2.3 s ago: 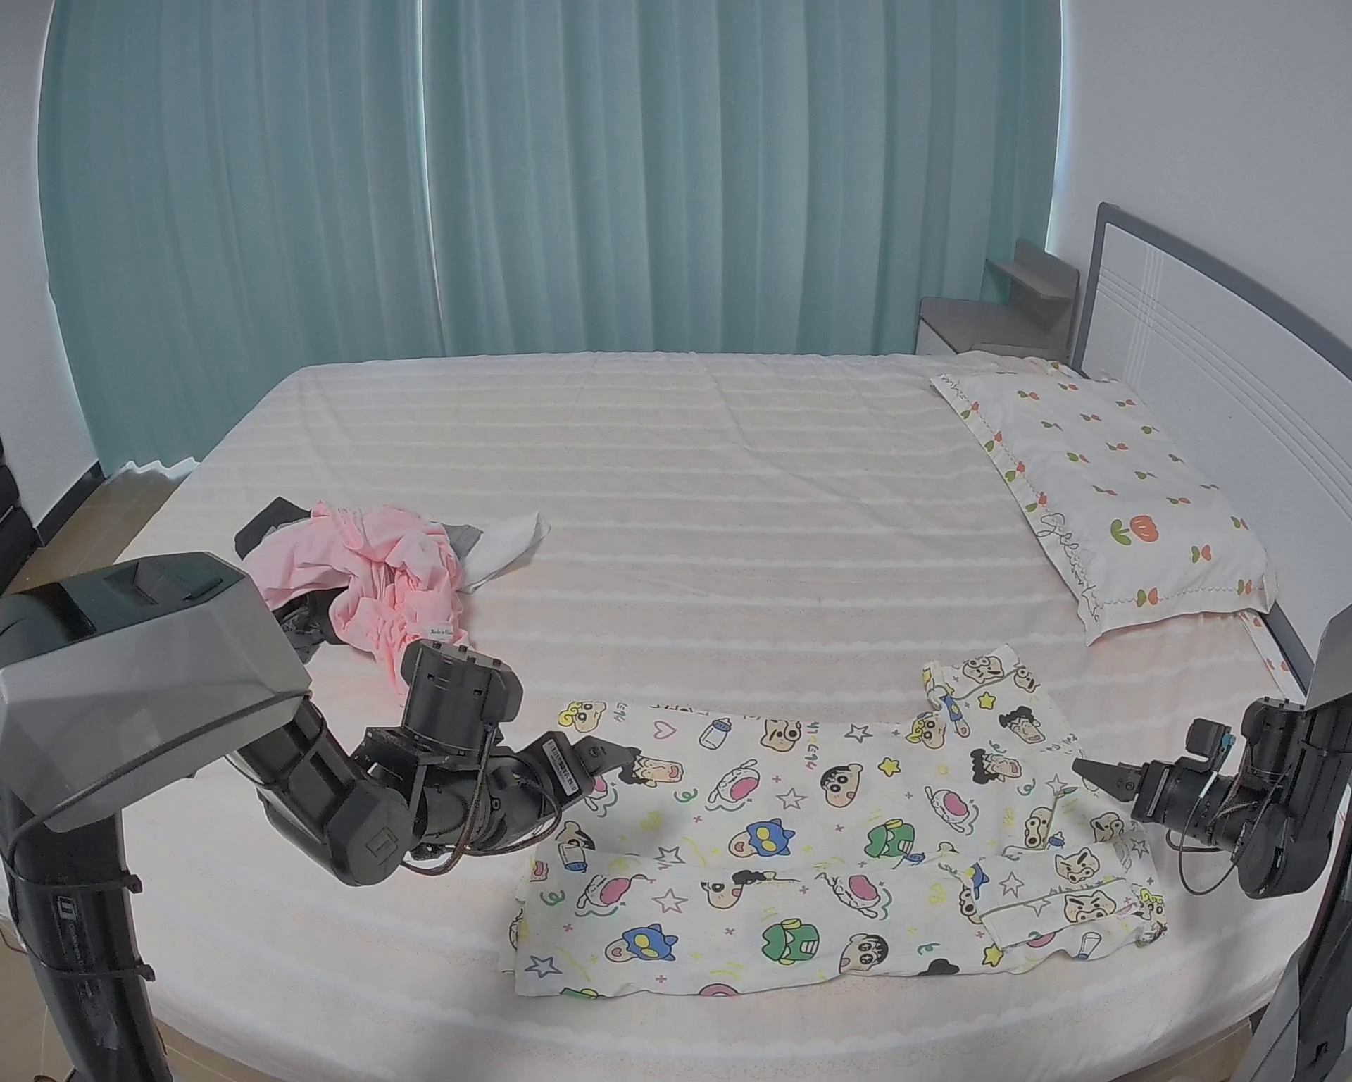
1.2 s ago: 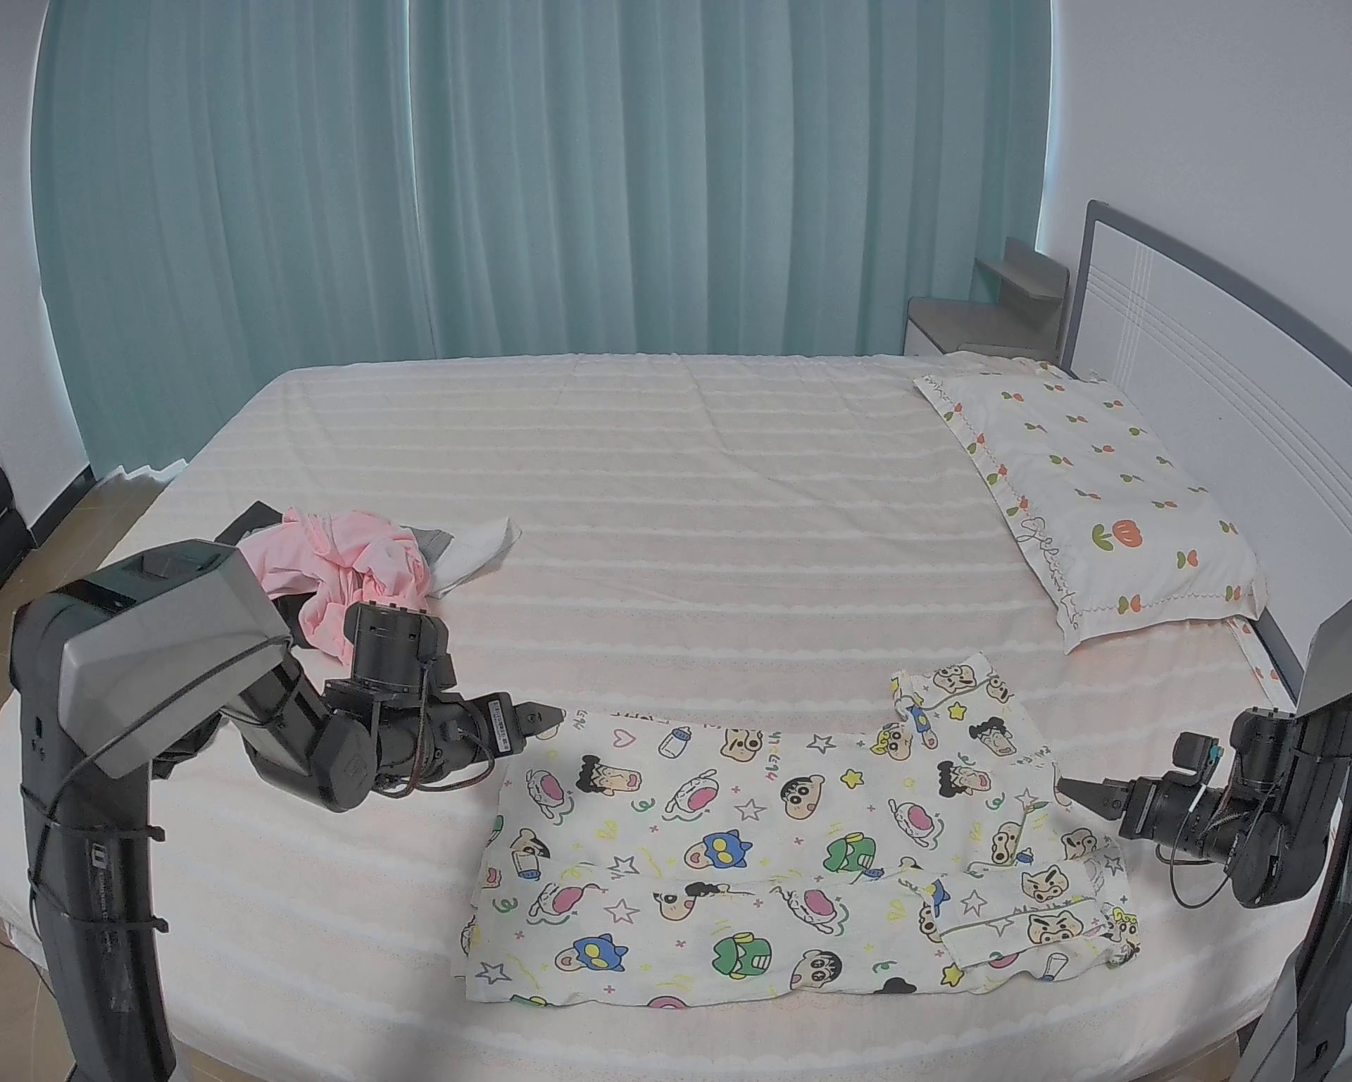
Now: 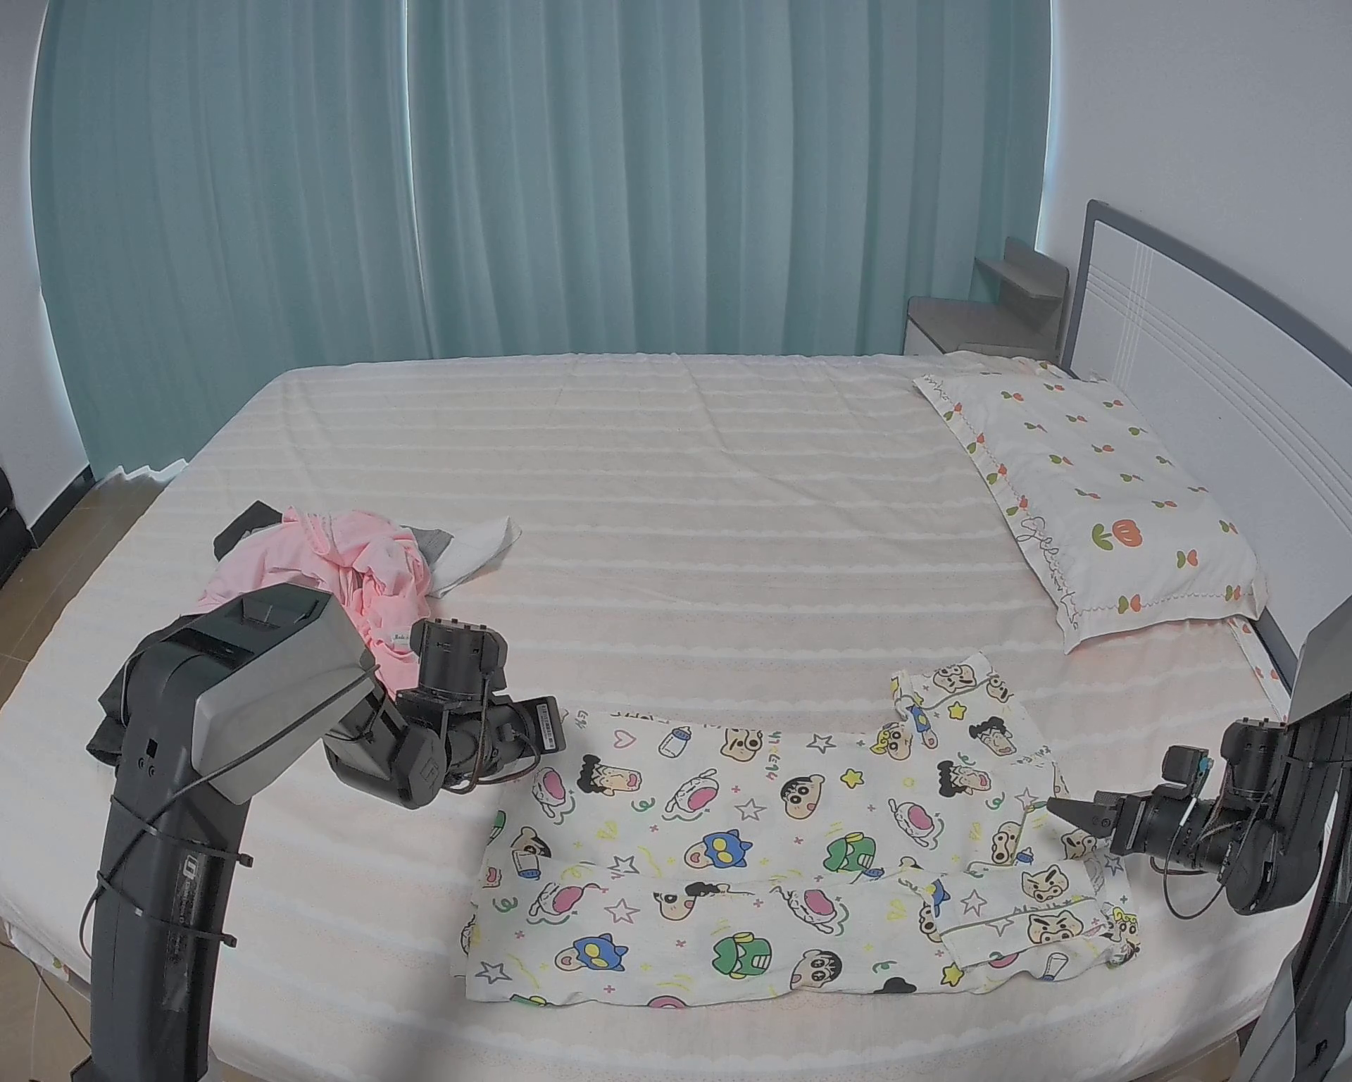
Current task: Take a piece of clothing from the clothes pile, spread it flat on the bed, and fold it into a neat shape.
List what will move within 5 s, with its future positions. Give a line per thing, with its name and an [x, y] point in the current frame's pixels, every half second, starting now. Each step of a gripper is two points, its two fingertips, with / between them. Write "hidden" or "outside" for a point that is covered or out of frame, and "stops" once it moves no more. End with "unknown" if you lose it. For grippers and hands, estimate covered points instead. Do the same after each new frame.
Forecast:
robot's left gripper: [545, 721]/[548, 720] [529, 708]/[532, 708] [517, 701]/[520, 700] [511, 703]/[514, 702] [511, 707]/[514, 706] [506, 713]/[509, 712] [502, 690]/[506, 689] stops
robot's right gripper: [1053, 796]/[1099, 792] [1029, 714]/[1079, 722] [992, 675]/[1045, 691] [970, 687]/[1024, 702] [987, 704]/[990, 705] [997, 697]/[999, 698] [1014, 672]/[1016, 673] [1020, 646]/[1022, 647] [1025, 646]/[1027, 648] [994, 658]/[1012, 666] [1008, 682]/[1049, 703]

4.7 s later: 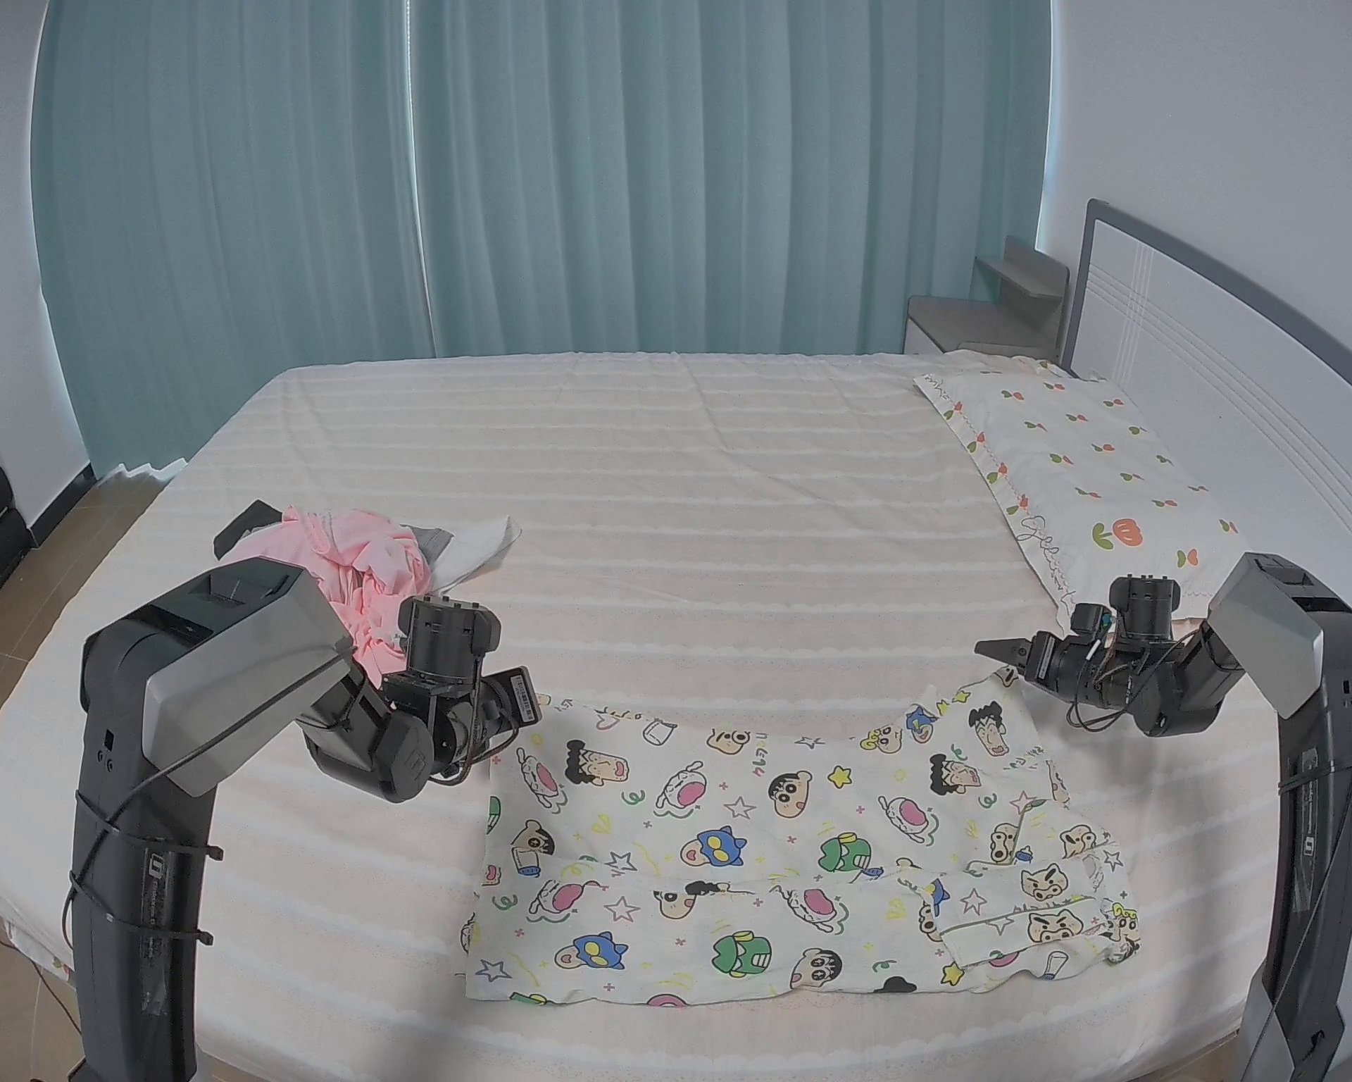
white cartoon-print shirt: [801, 850] [801, 850] [801, 850] [801, 850] [801, 850] [801, 850] [801, 865] [801, 887] stops
robot's left gripper: [501, 694]/[504, 693] [500, 694]/[503, 693] [503, 695]/[506, 694] [504, 697]/[507, 696] [499, 688]/[502, 687] [495, 693]/[499, 692] [490, 721]/[493, 721] [471, 785]/[475, 785] [464, 869]/[486, 869] [416, 876]/[501, 853] [434, 864]/[484, 796]
robot's right gripper: [987, 646]/[1029, 670] [1003, 711]/[1044, 727] [971, 733]/[1009, 744] [985, 735]/[987, 735] [1006, 713]/[1007, 714] [1019, 713]/[1020, 713] [1033, 747]/[1034, 747] [1041, 804]/[1043, 803] [1039, 849]/[1044, 847] [1064, 852]/[1106, 841] [1081, 804]/[1119, 813]

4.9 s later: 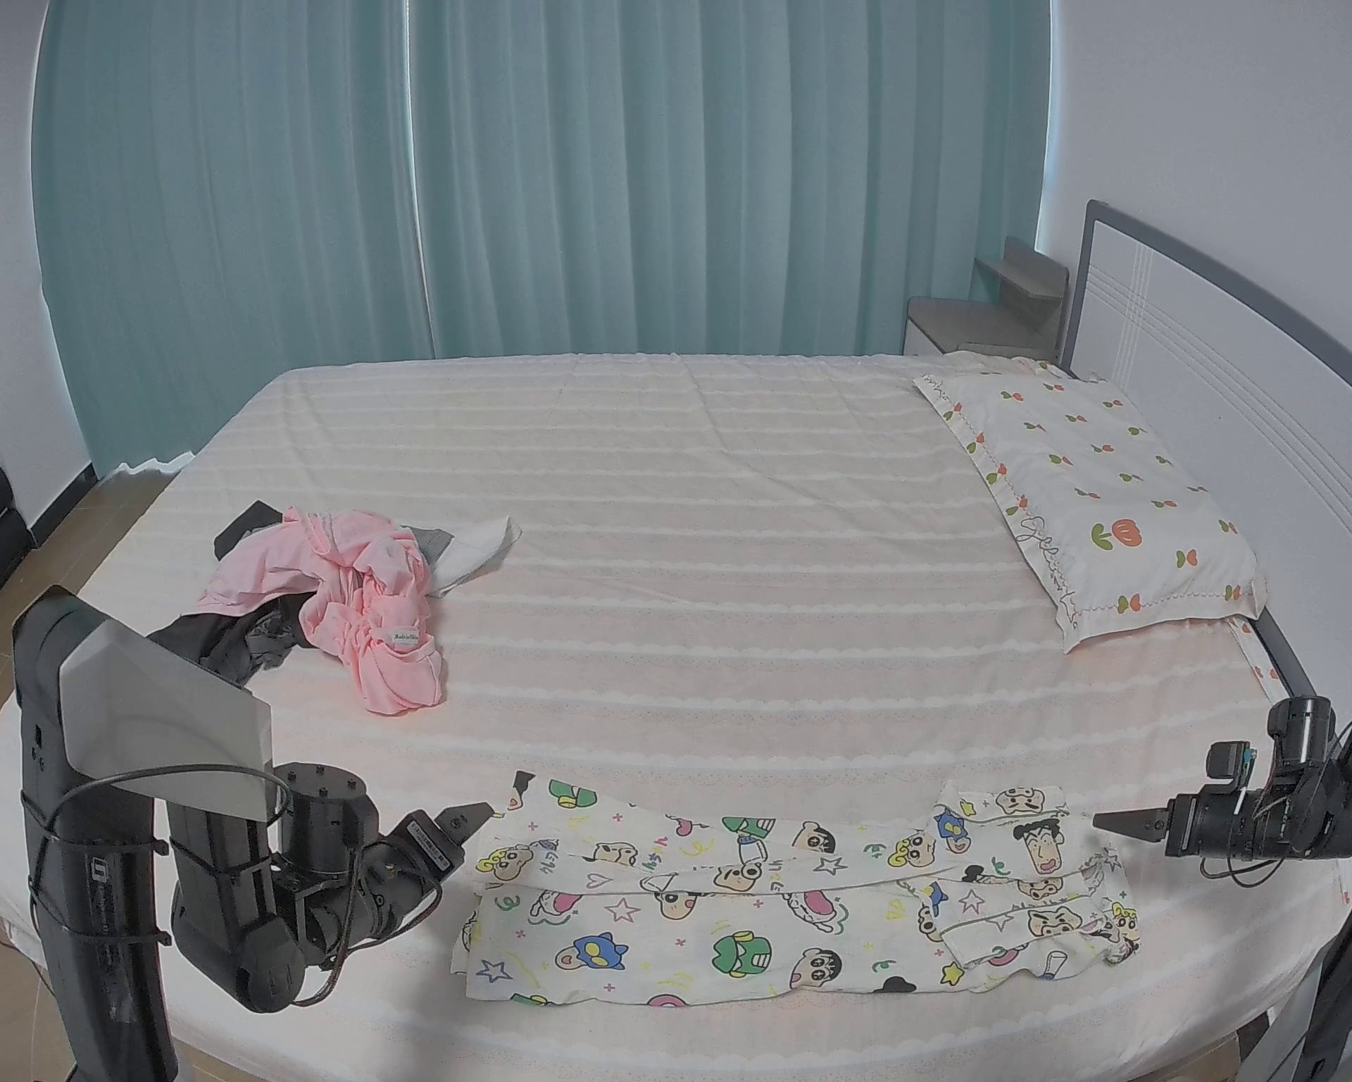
robot's left gripper: [430, 868]/[485, 806] [430, 857]/[474, 784] [429, 863]/[473, 791] [429, 866]/[475, 794] [431, 868]/[478, 798] [432, 872]/[480, 803] [431, 875]/[481, 807] [432, 874]/[482, 807] [454, 839]/[521, 782] [468, 807]/[545, 776] [484, 815]/[560, 807]
robot's right gripper: [1095, 812]/[1134, 815] [999, 798]/[1046, 804] [972, 867]/[1035, 863] [997, 871]/[1062, 860] [1020, 791]/[1080, 791] [1014, 784]/[1071, 796] [1041, 809]/[1043, 809] [1030, 827]/[1033, 827] [1025, 846]/[1028, 845] [1022, 849]/[1025, 849] [1018, 865]/[1020, 865]

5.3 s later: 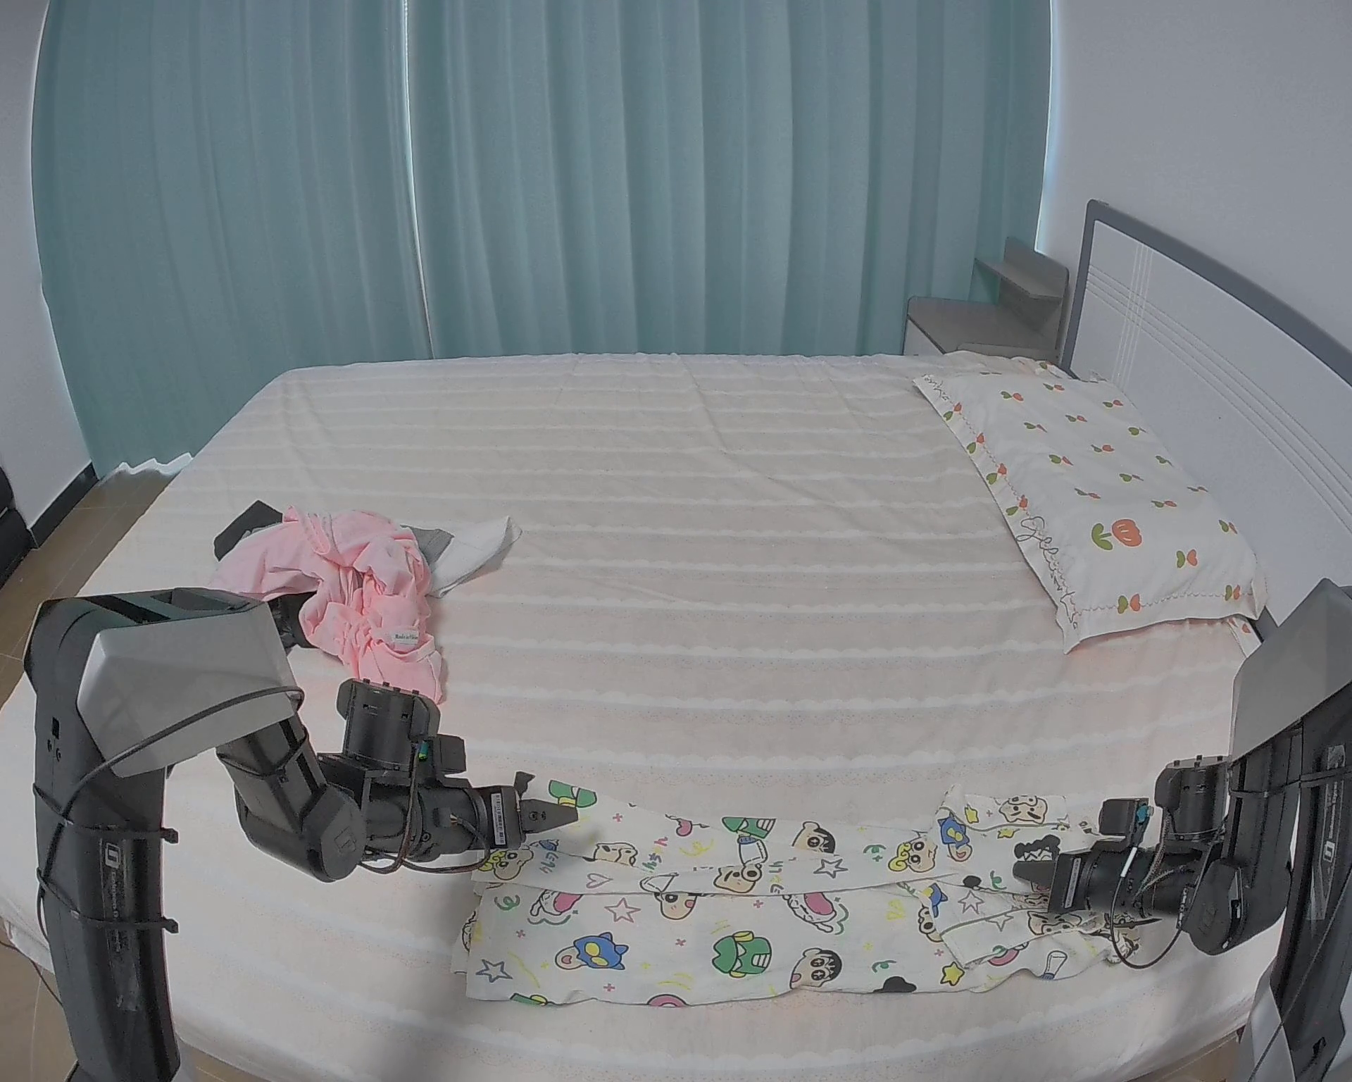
robot's left gripper: [497, 821]/[574, 815] [500, 830]/[578, 833] [524, 832]/[527, 832] [519, 798]/[523, 798] [530, 725]/[534, 725] [544, 690]/[548, 690] [535, 661]/[539, 661] [520, 686]/[524, 686] [498, 757]/[502, 758] [490, 821]/[494, 823] [448, 867]/[535, 899]

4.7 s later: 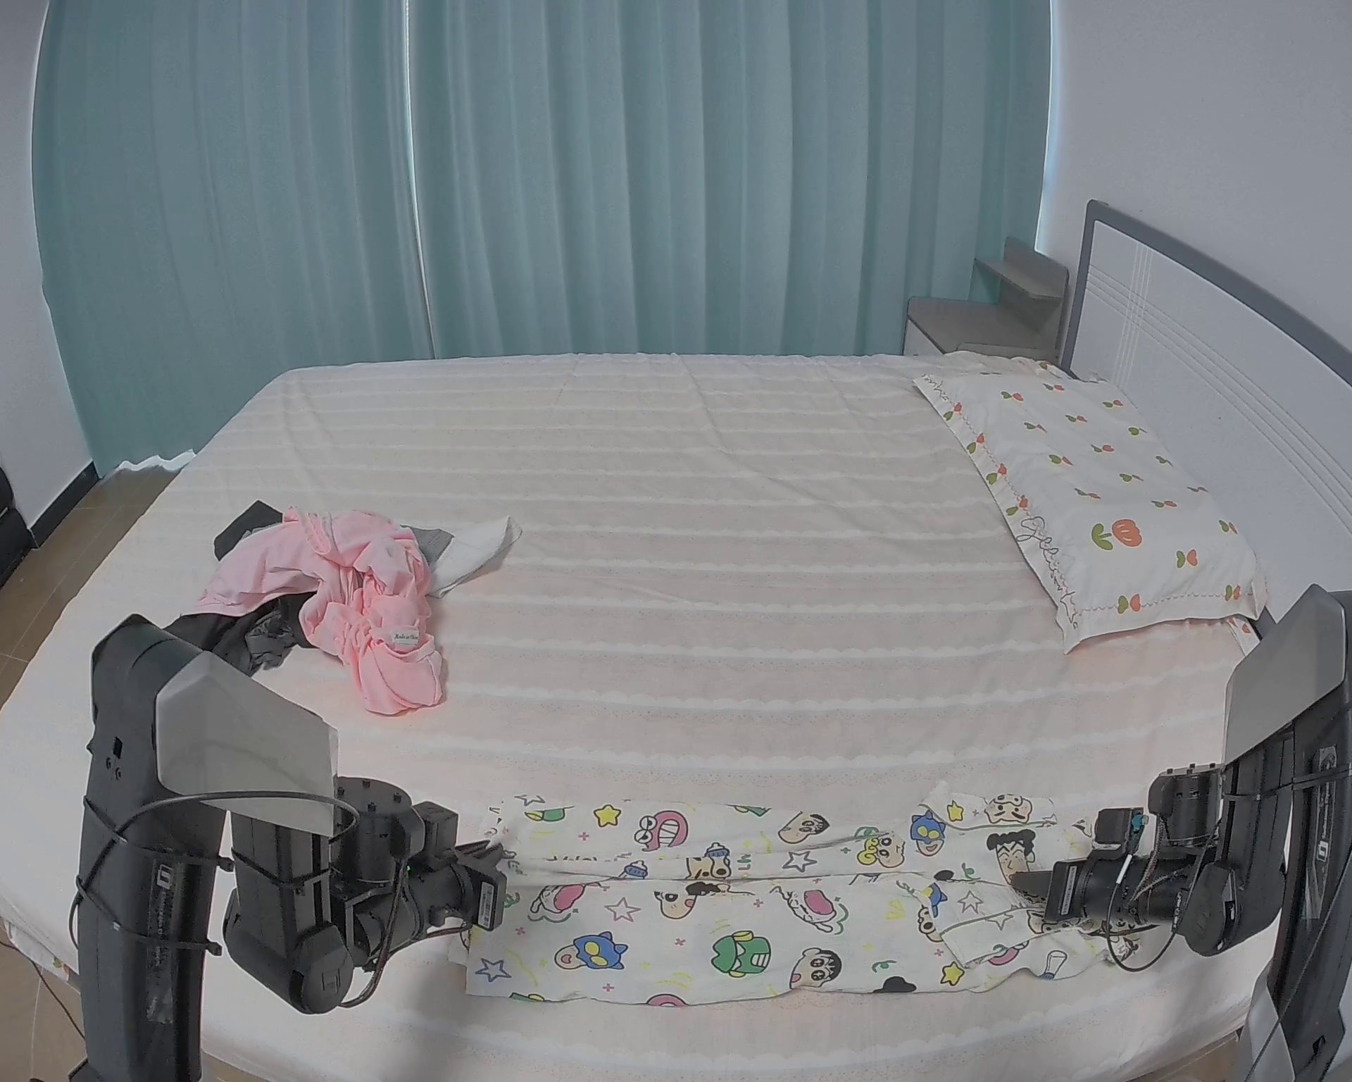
white cartoon-print shirt: [796, 898] [796, 898] [796, 898] [796, 898] [796, 898] [796, 898] [796, 898] [794, 896] [782, 892] [699, 882] [572, 861]
robot's left gripper: [489, 854]/[498, 858] [446, 868]/[536, 886] [396, 820]/[479, 811] [465, 883]/[548, 866] [488, 880]/[575, 875] [483, 891]/[572, 892] [490, 880]/[580, 880] [533, 881]/[539, 882] [513, 860]/[519, 860] [415, 822]/[421, 822] [261, 785]/[266, 785]
robot's right gripper: [1016, 878]/[1019, 878] [1019, 877]/[1022, 876] [1033, 852]/[1036, 852] [1055, 822]/[1057, 823] [1054, 824]/[1056, 826] [1055, 825]/[1056, 826] [1054, 826]/[1056, 827] [1054, 826]/[1056, 827] [1061, 821]/[1063, 823] stops

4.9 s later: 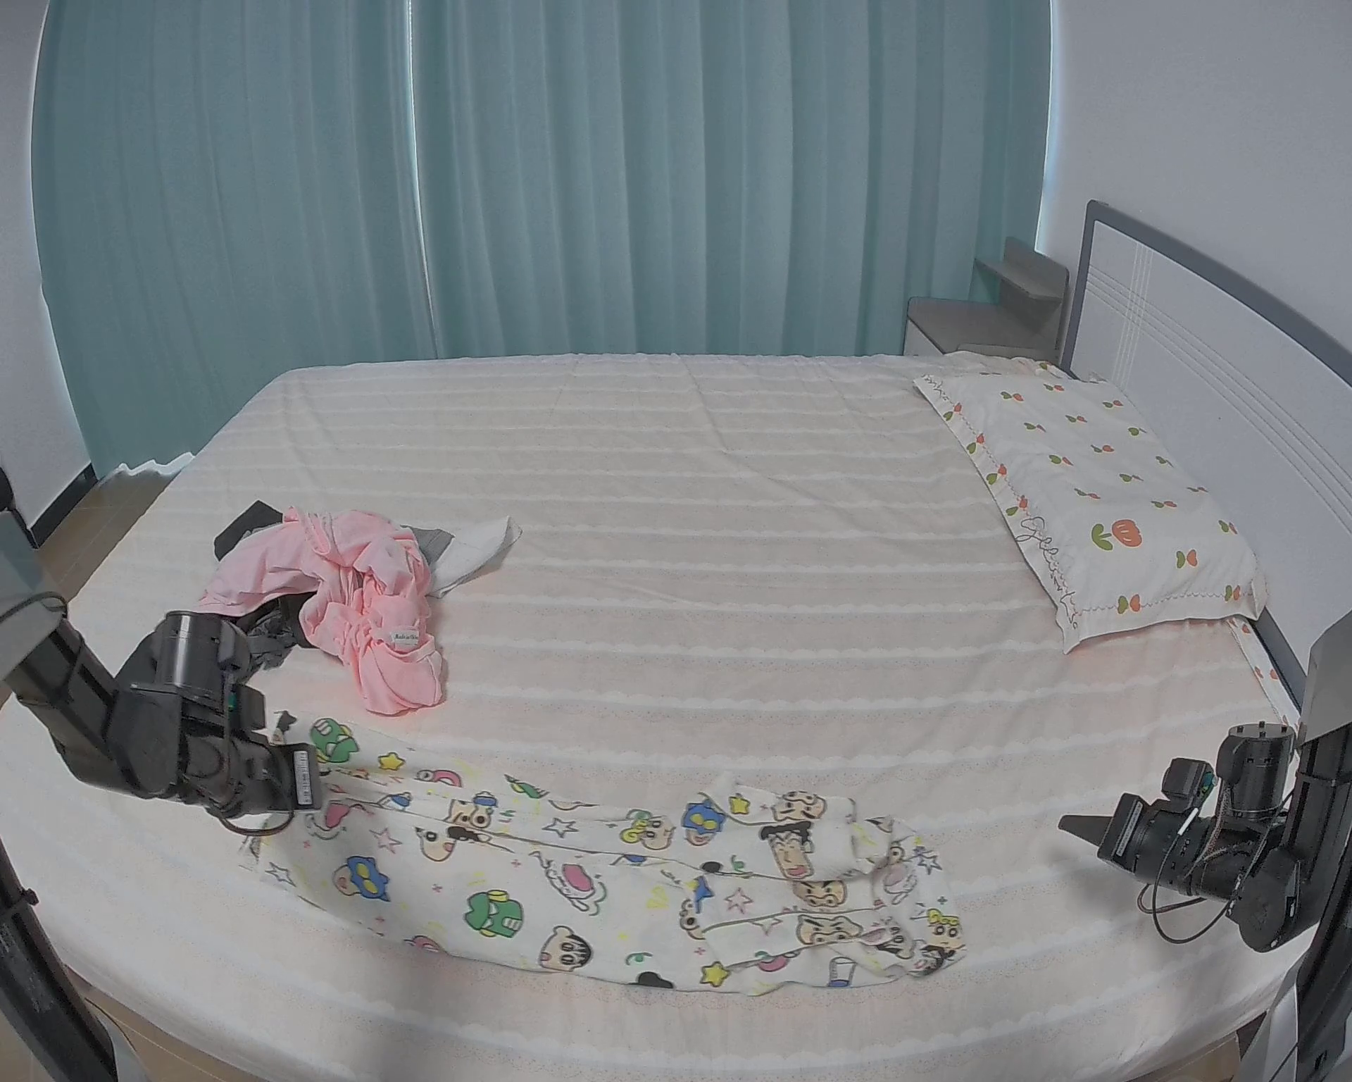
white cartoon-print shirt: [596, 866] [475, 841] [518, 843] [595, 851] [635, 863] [646, 885] [654, 873] [660, 863] [709, 860] [798, 858] [887, 854]
robot's left gripper: [286, 791]/[292, 791] [208, 726]/[213, 725] [398, 715]/[406, 715] [608, 734]/[616, 733] [621, 760]/[690, 747] [582, 777]/[707, 748] [519, 834]/[630, 785] [498, 836]/[574, 761] [482, 846]/[555, 771] [490, 855]/[561, 779] [494, 855]/[563, 779]
robot's right gripper: [1064, 820]/[1066, 822] [1067, 820]/[1069, 821] [1067, 820]/[1069, 822] [1067, 821]/[1069, 822] [1066, 821]/[1068, 823] [1066, 823]/[1068, 824] [1065, 825]/[1067, 827] [1062, 830]/[1064, 831] [1044, 844]/[1046, 845] [994, 905]/[1001, 906] [910, 938]/[978, 937]

